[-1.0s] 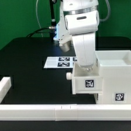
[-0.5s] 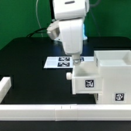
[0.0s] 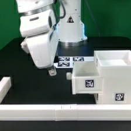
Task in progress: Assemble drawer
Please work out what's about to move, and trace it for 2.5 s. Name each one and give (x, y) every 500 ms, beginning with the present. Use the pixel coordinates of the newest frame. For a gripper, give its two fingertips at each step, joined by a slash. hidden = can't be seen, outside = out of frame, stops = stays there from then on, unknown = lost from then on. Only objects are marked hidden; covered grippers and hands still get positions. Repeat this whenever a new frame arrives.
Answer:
white drawer with knob: (90, 77) (90, 77) (105, 78) (110, 78) (112, 78) (114, 78)
gripper: (53, 73)/(55, 63) (54, 81)/(58, 69) (73, 80)/(76, 67) (89, 78)/(90, 66) (84, 79)/(86, 67) (63, 74)/(67, 63)

